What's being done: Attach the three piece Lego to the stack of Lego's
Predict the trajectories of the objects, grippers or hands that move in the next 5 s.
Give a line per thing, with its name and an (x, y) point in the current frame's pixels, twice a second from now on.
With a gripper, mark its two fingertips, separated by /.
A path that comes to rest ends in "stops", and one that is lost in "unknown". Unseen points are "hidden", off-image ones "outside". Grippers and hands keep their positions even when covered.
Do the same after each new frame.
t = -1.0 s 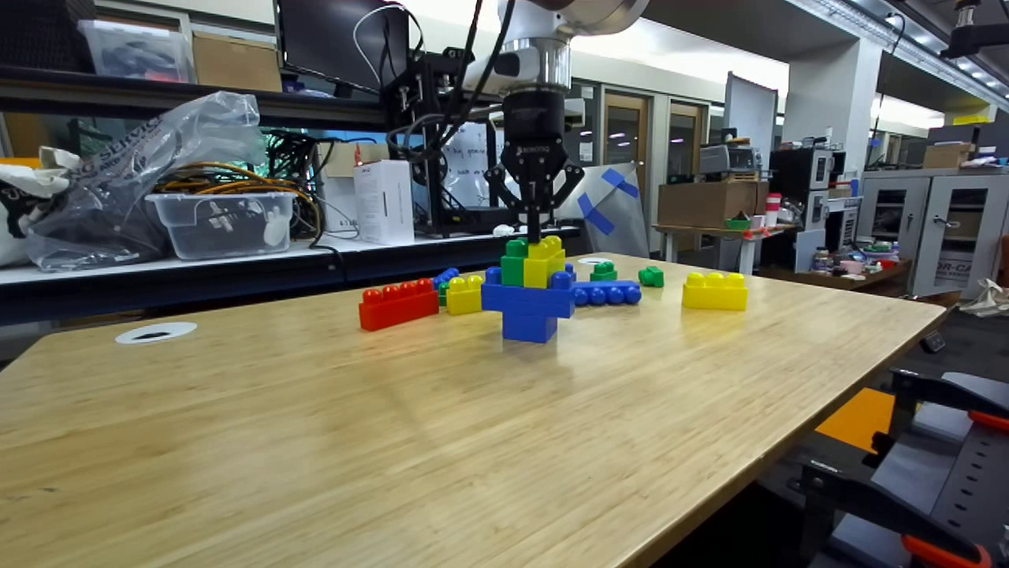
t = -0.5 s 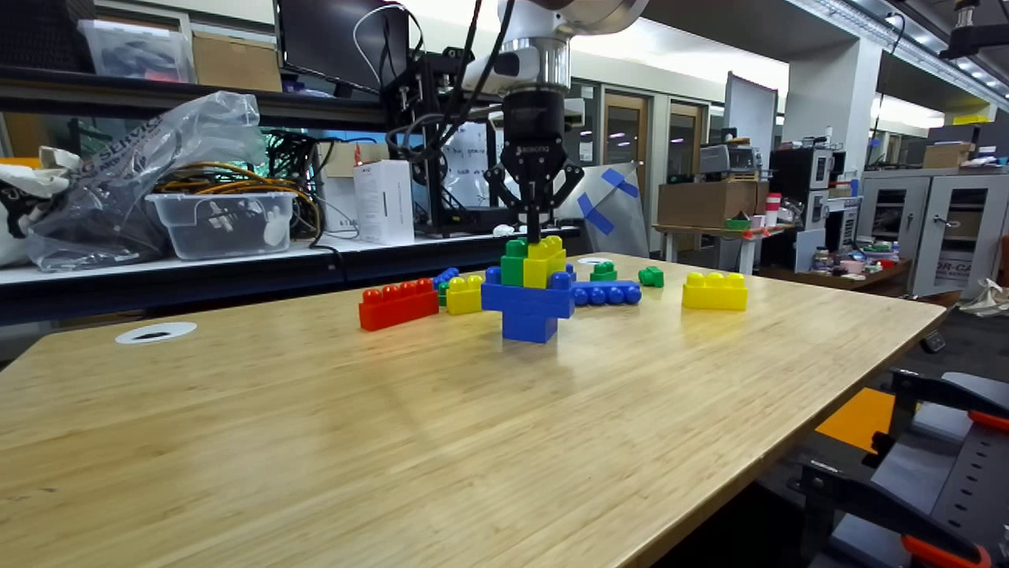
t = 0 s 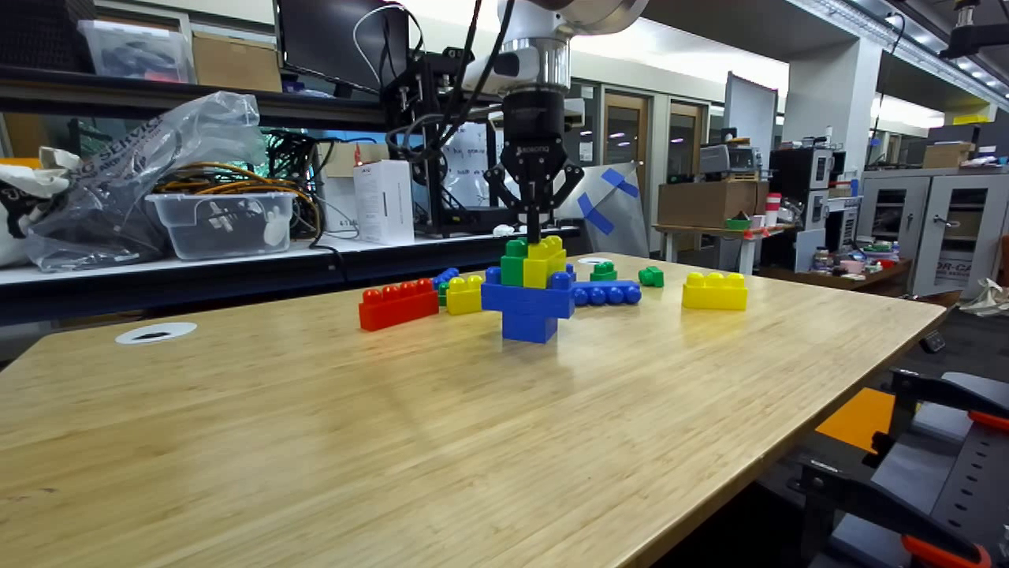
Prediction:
gripper: (533, 241)/(534, 241) (533, 241)/(534, 241) (533, 241)/(534, 241) (533, 241)/(534, 241) (533, 241)/(534, 241) (533, 241)/(534, 241) (533, 241)/(534, 241) (533, 241)/(534, 241) (524, 241)/(543, 241) (506, 234)/(561, 235) (491, 162)/(554, 169)

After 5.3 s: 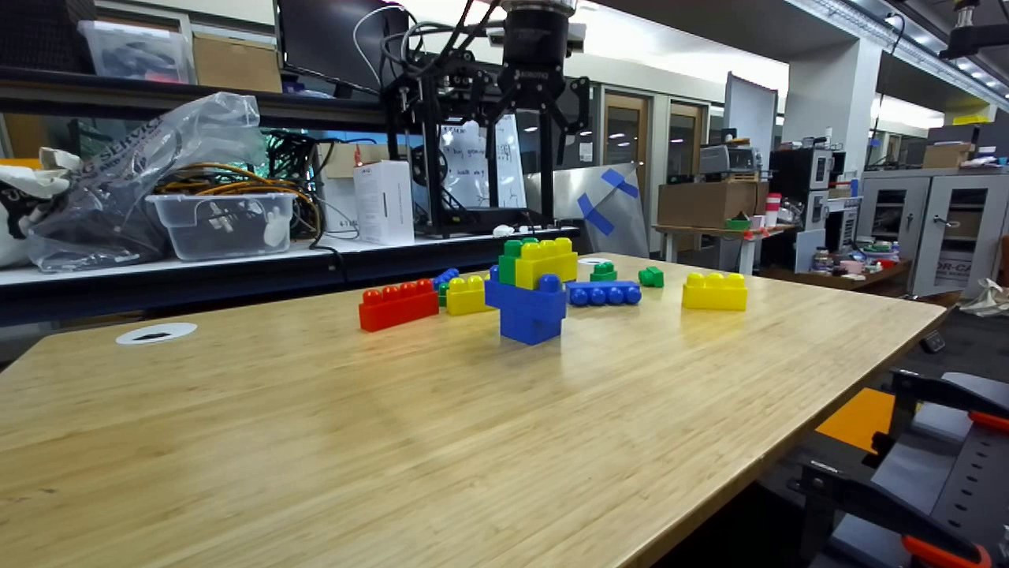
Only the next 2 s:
gripper: (492, 156)/(556, 163) (503, 142)/(568, 149) (540, 158)/(600, 163) (555, 217)/(618, 228) (554, 214)/(617, 225)

